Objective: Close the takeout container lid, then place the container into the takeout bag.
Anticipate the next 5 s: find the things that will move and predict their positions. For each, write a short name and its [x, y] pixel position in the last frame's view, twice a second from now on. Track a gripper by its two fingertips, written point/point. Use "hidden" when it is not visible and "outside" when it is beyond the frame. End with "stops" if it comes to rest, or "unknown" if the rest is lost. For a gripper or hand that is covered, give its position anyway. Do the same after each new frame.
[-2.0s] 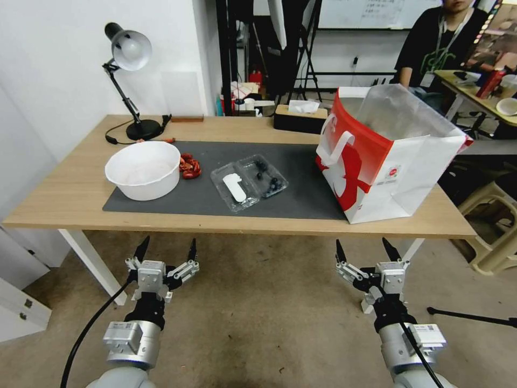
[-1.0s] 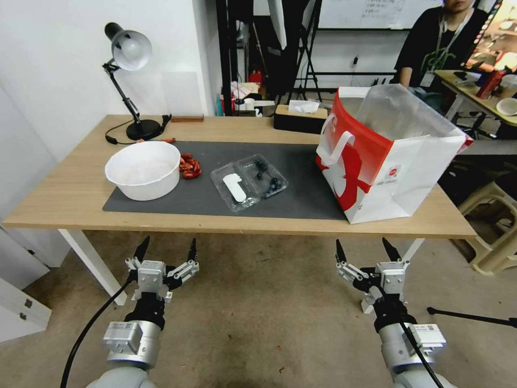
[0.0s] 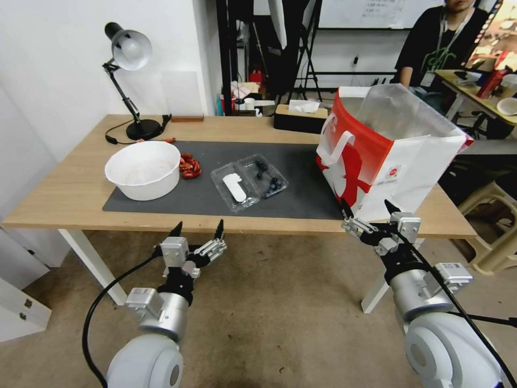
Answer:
robot's left gripper: [183, 224]/[221, 222] [179, 222]/[217, 220] [172, 222]/[211, 219] [170, 223]/[209, 219] stops
robot's right gripper: [385, 201]/[343, 200] [349, 192]/[314, 193] [316, 179]/[284, 180] [306, 174]/[275, 175] [310, 178]/[280, 180] [312, 182]/[281, 182] [314, 185]/[283, 184] [314, 189]/[283, 189] [312, 185]/[280, 184] [324, 164]/[287, 167] [379, 189]/[329, 195]

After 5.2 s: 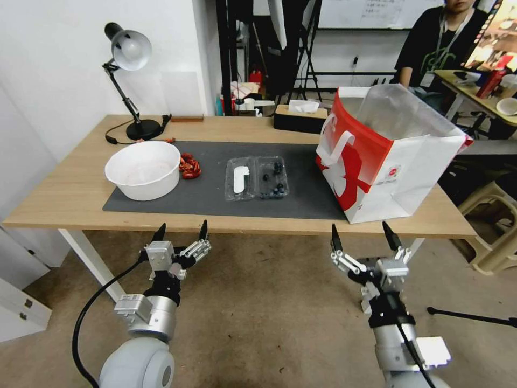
clear plastic clamshell container: [257, 178] [257, 178] [257, 178] [257, 178] [257, 178] [257, 178] [256, 177] [259, 174] [266, 172] [271, 171] [271, 172]
robot's left gripper: [167, 225]/[206, 222] [166, 225]/[206, 222] [176, 211]/[210, 204] [214, 214]/[230, 193] [249, 205]/[255, 176] [248, 203]/[254, 175] [241, 198]/[250, 172] [242, 185]/[259, 165] [250, 172]/[270, 155] [263, 167]/[279, 148] [271, 168]/[277, 156]
robot's right gripper: [382, 210]/[333, 215] [377, 239]/[330, 240] [370, 239]/[324, 240] [359, 240]/[315, 242] [362, 245]/[318, 247] [366, 244]/[321, 244] stops

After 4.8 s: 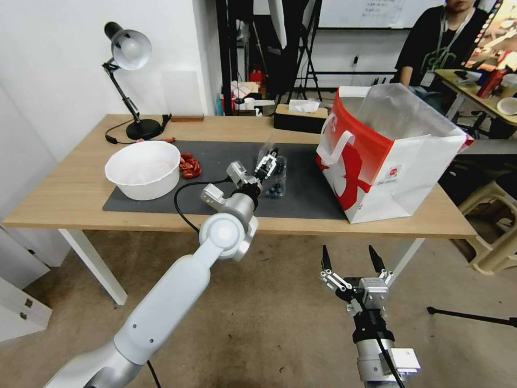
robot's left gripper: [268, 167]/[278, 151] [274, 173]/[276, 169] [275, 184]/[275, 184] [277, 184]/[277, 184] [277, 183]/[277, 183] [276, 182]/[276, 182] [275, 183]/[275, 183] [275, 182]/[275, 182] [275, 183]/[275, 183] [259, 174]/[259, 174] [200, 178]/[219, 177]
robot's right gripper: [368, 247]/[325, 247] [368, 247]/[324, 247] [369, 241]/[325, 241] [368, 216]/[328, 212] [340, 192]/[312, 181] [308, 177]/[284, 164] [296, 178]/[277, 168] [286, 178]/[273, 171] [280, 177]/[280, 176] stops

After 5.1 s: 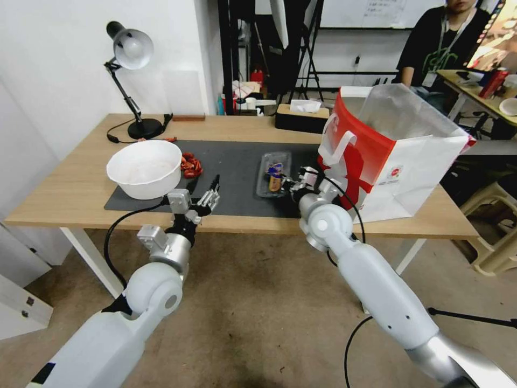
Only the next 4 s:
clear plastic clamshell container: [274, 175] [281, 175] [281, 166] [291, 120] [345, 74] [377, 110] hidden hidden hidden
robot's left gripper: [198, 179]/[219, 178] [166, 195]/[203, 198] [148, 225]/[185, 227] [147, 225]/[185, 226] [148, 222]/[185, 224] [152, 222]/[189, 224] [151, 221]/[189, 223] [151, 224]/[189, 225] [151, 226]/[188, 226]
robot's right gripper: [284, 176]/[284, 176] [290, 176]/[290, 176] [290, 171]/[290, 171] [294, 116]/[294, 116] [376, 60]/[375, 60] [411, 99]/[407, 97] [422, 78]/[400, 65] [359, 98]/[324, 103] [355, 166]/[311, 179]

